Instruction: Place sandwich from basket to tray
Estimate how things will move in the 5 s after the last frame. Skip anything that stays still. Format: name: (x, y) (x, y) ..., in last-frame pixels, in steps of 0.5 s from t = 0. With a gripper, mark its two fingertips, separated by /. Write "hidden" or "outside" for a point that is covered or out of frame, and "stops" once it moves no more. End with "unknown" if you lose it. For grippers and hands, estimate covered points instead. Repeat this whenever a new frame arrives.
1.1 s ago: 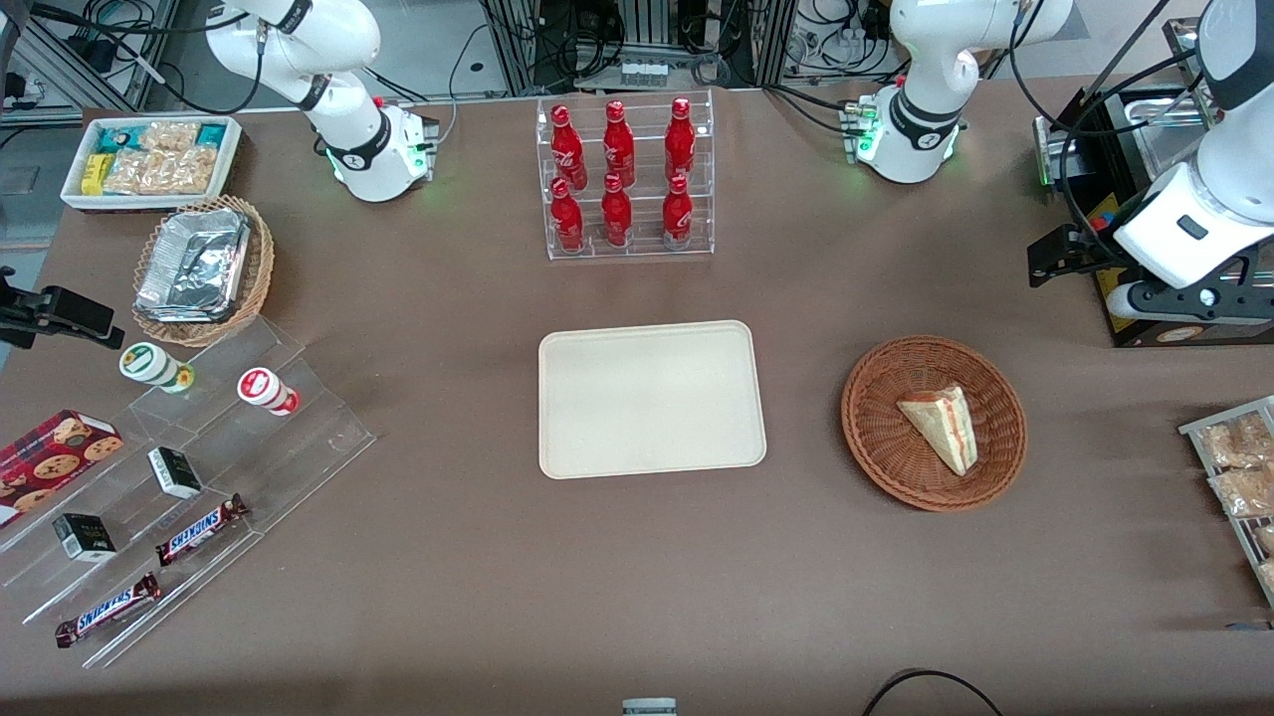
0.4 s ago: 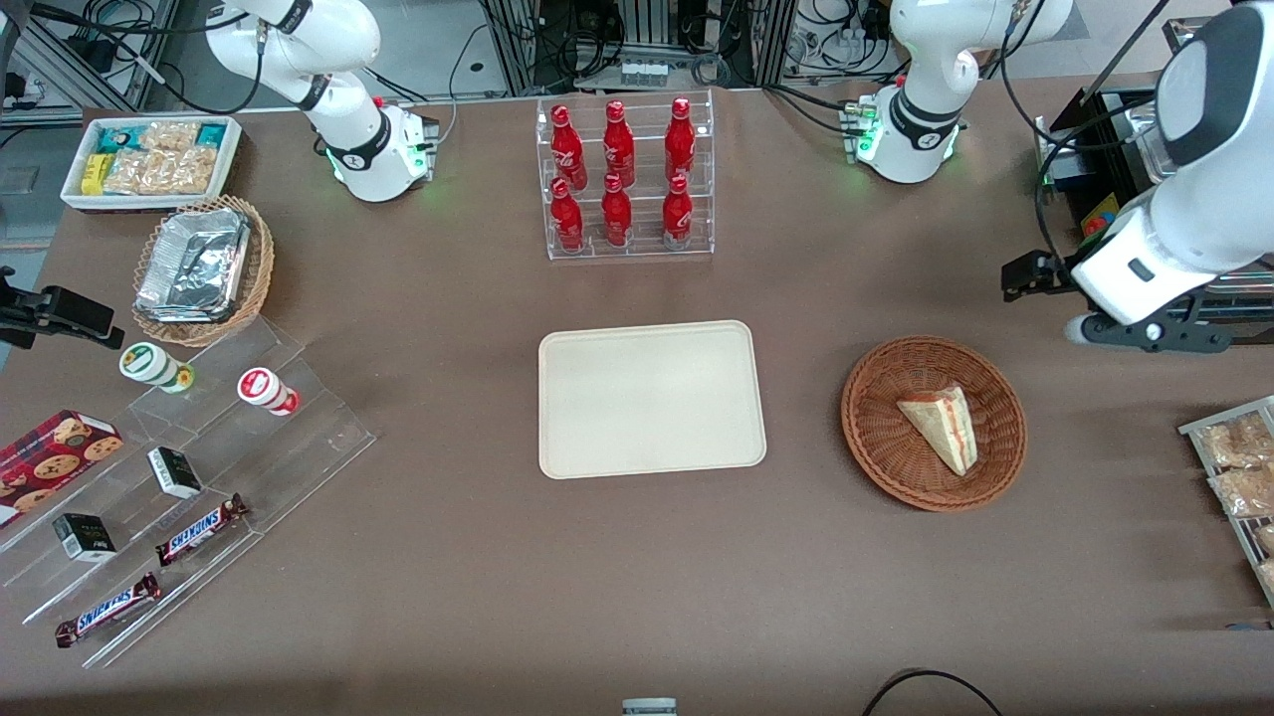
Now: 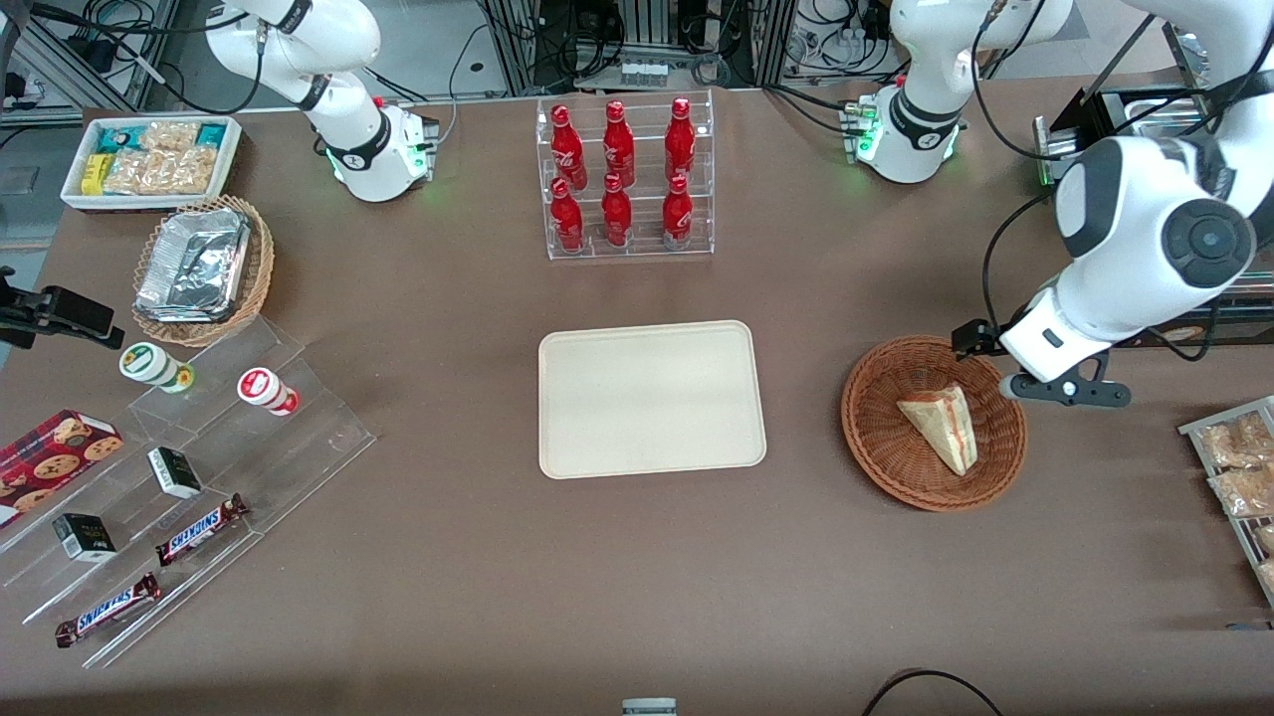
triangular sandwich: (942, 426) (942, 426) (942, 426) (942, 427) (943, 429) (935, 426) (896, 419) (800, 413) (706, 407) (657, 402) (655, 402)
gripper: (962, 356)/(1028, 362) (945, 380)/(1004, 380) (943, 410)/(988, 383) (934, 419)/(974, 389) (929, 421)/(958, 397) (943, 417)/(955, 408) (895, 403)/(904, 400) (798, 387)/(807, 385) (697, 382)/(706, 379) (650, 377)/(659, 374) (649, 383)/(657, 380)

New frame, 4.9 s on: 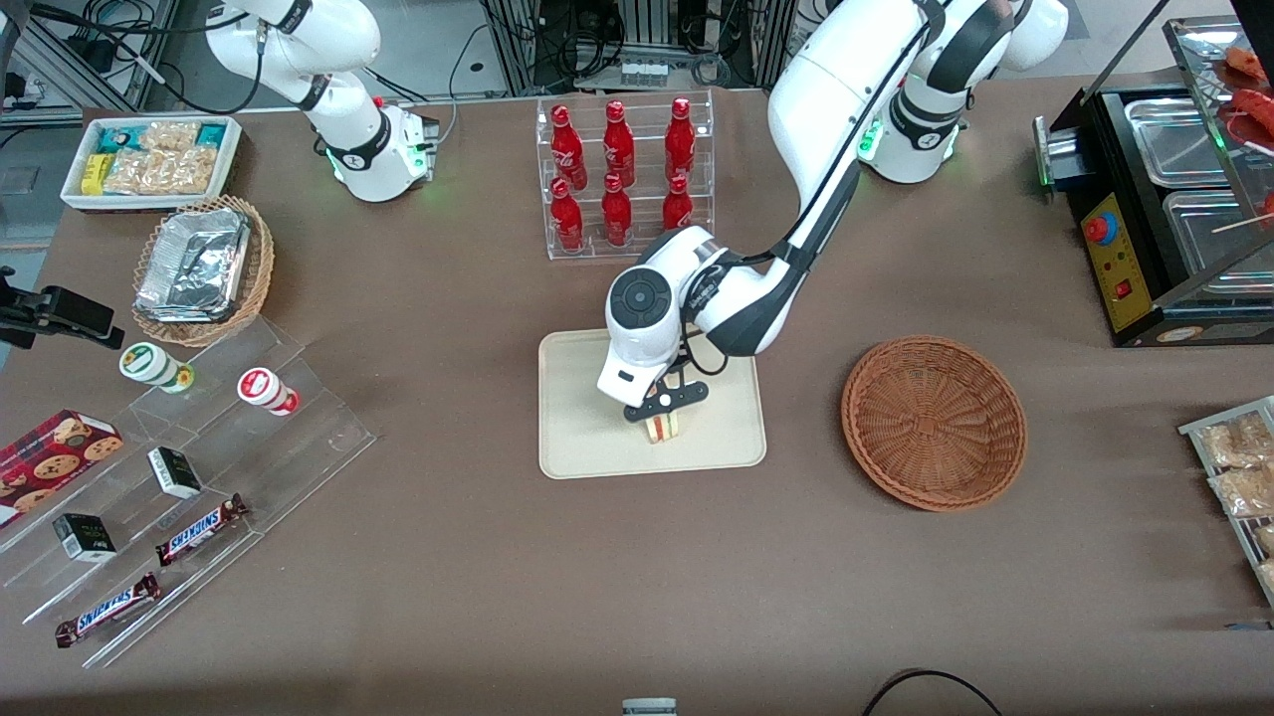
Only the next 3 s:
gripper: (649, 382)/(658, 379) (636, 391)/(671, 379) (630, 378)/(687, 365) (711, 383)/(774, 368) (853, 406)/(921, 399) (949, 359)/(1025, 362) (1021, 301)/(1102, 311)

